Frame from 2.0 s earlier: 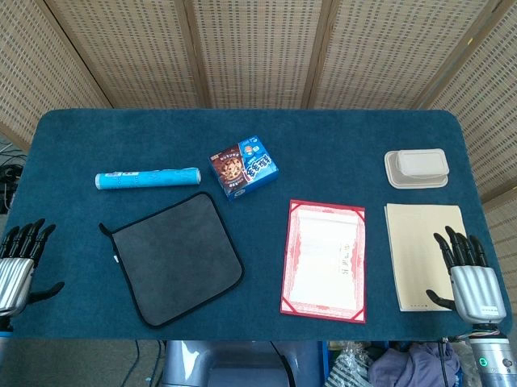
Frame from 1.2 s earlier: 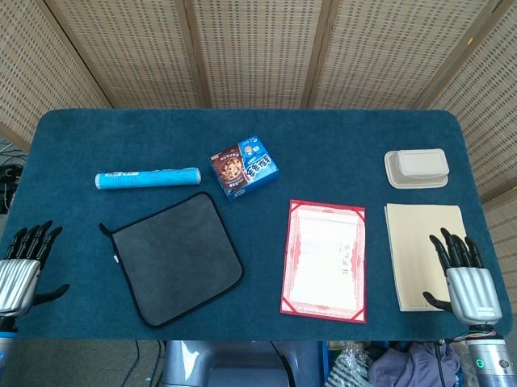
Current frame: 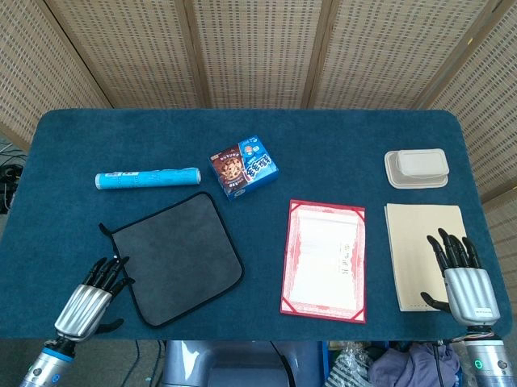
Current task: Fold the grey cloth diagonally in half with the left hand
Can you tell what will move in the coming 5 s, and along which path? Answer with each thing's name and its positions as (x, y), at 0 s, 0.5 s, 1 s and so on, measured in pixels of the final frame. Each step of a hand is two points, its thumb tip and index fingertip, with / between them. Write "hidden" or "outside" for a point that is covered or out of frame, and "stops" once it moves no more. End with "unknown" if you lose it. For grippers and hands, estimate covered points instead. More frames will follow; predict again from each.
left robot hand: (123, 320)/(133, 281) (135, 337)/(149, 302) (143, 333)/(157, 301) (150, 329)/(163, 303) (148, 328)/(160, 304) (149, 326)/(157, 307) (149, 323)/(153, 313) (148, 320)/(149, 314) (151, 312)/(150, 307) (158, 293)/(157, 290) (164, 268)/(164, 265)

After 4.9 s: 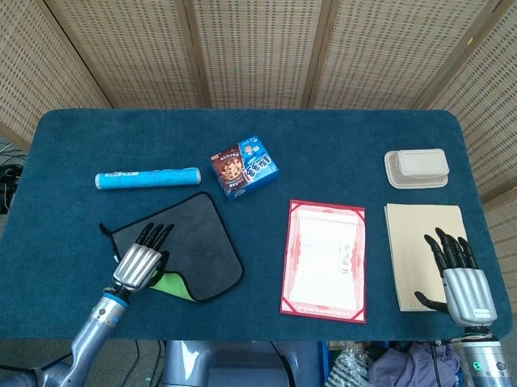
grey cloth with green underside: (180, 249) (183, 244) (184, 240) (186, 237) (187, 235) stops
left robot hand: (162, 273)/(162, 269) (173, 251)/(172, 248) (179, 235)/(178, 232) (189, 223)/(187, 219) (193, 215)/(191, 213) (197, 212)/(195, 210) (198, 210)/(197, 207) (197, 208)/(196, 205) (195, 209)/(199, 181) (198, 211)/(205, 164) (188, 230)/(198, 179)

